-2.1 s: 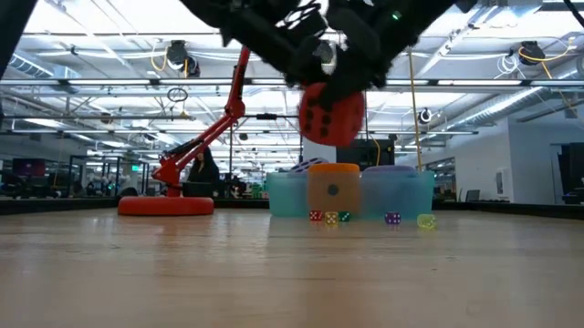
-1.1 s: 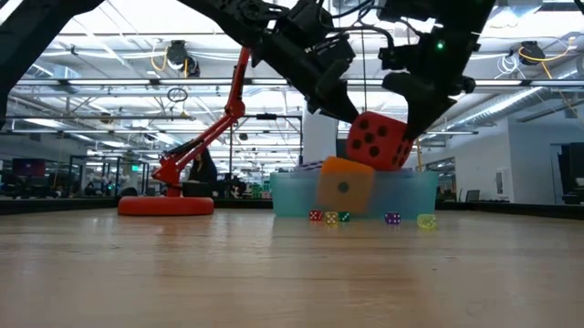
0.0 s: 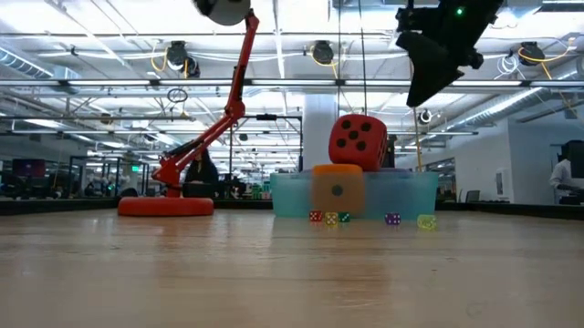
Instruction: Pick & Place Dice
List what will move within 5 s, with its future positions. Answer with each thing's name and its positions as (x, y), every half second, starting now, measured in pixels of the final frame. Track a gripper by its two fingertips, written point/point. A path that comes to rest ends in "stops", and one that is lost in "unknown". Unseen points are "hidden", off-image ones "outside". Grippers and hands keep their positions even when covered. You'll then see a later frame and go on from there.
robot's left gripper: outside (166, 11)/(166, 11) (164, 50)/(164, 50) (138, 15)/(138, 15) (124, 30)/(124, 29) (150, 61)/(149, 61) (156, 74)/(155, 74) stops
robot's right gripper: (407, 106)/(411, 106) (368, 74)/(370, 76) (370, 74)/(370, 74) (400, 52)/(400, 53) (432, 48)/(432, 49) (413, 76)/(413, 77) (403, 104)/(405, 111) (400, 142)/(401, 150) (409, 211)/(415, 214) (404, 233)/(411, 232) (408, 234)/(411, 234)

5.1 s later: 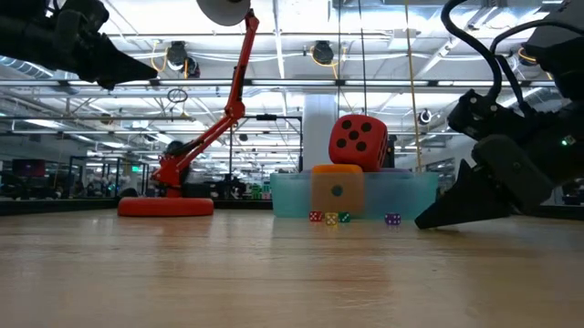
robot's left gripper: (156, 75)/(156, 74) (157, 73)/(156, 72) (157, 72)/(156, 72) (157, 72)/(156, 71) (157, 70)/(157, 69) (158, 67)/(157, 66) (158, 68)/(157, 67) (159, 65)/(158, 64) (159, 61)/(159, 60) stops
robot's right gripper: (408, 232)/(411, 232) (389, 137)/(392, 138) (392, 154)/(399, 153) (379, 135)/(394, 137) (387, 122)/(388, 123) (388, 174)/(388, 174) (378, 207)/(382, 204) (377, 228)/(383, 226) (379, 229)/(381, 228) (370, 174)/(371, 174) (389, 138)/(392, 136)

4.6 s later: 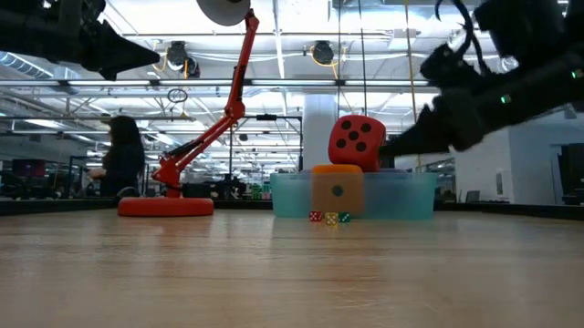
robot's right gripper: (372, 155)/(373, 155) (385, 149)/(387, 147) (382, 155)/(392, 153) (371, 88)/(377, 94) (357, 140)/(357, 140) (306, 183)/(311, 182) (314, 215)/(321, 212) (314, 221)/(320, 219) (308, 192)/(309, 192) (372, 96)/(374, 97) (385, 158)/(387, 156)

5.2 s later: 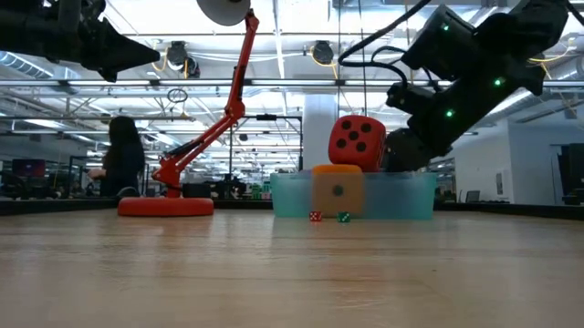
large red die: (357, 144) (357, 144) (358, 144) (374, 148) (394, 182) stops
robot's right gripper: (383, 172)/(387, 170) (372, 171)/(385, 162) (376, 170)/(384, 164) (368, 77)/(371, 79) (367, 119)/(367, 120) (342, 154)/(344, 154) (336, 197)/(346, 192) (318, 214)/(332, 211) (322, 221)/(336, 218) (324, 205)/(327, 205) (310, 91)/(313, 92)

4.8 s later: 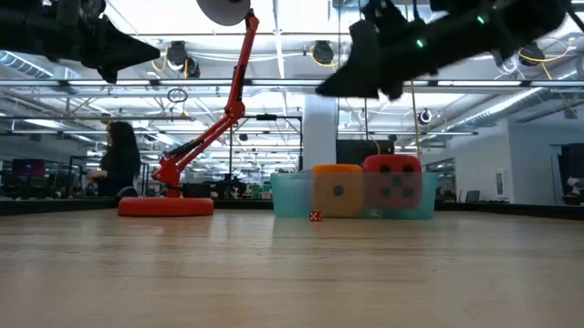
robot's right gripper: (315, 95)/(318, 97) (303, 119)/(306, 119) (293, 138)/(306, 137) (283, 90)/(291, 92) (328, 96)/(329, 97) (311, 143)/(313, 145) (299, 181)/(316, 178) (302, 203)/(317, 203) (296, 213)/(310, 212) (301, 214)/(304, 214) (296, 105)/(299, 105)

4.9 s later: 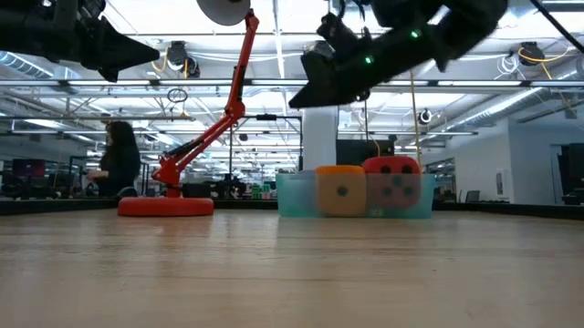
robot's left gripper: (159, 56)/(158, 55) (159, 56)/(158, 55) (159, 56)/(158, 54) (173, 62)/(172, 61) (243, 76)/(243, 76) (291, 94)/(291, 93) (304, 124)/(304, 124) (303, 109)/(303, 109) (238, 32)/(238, 32) outside (139, 2)/(139, 2)
robot's right gripper: (290, 105)/(293, 105) (298, 132)/(310, 133) (293, 134)/(306, 135) (292, 132)/(302, 129) (286, 127)/(295, 124) (279, 115)/(288, 116) (281, 117)/(291, 118) (286, 126)/(295, 127) (320, 31)/(322, 39) outside (468, 25)/(468, 25)

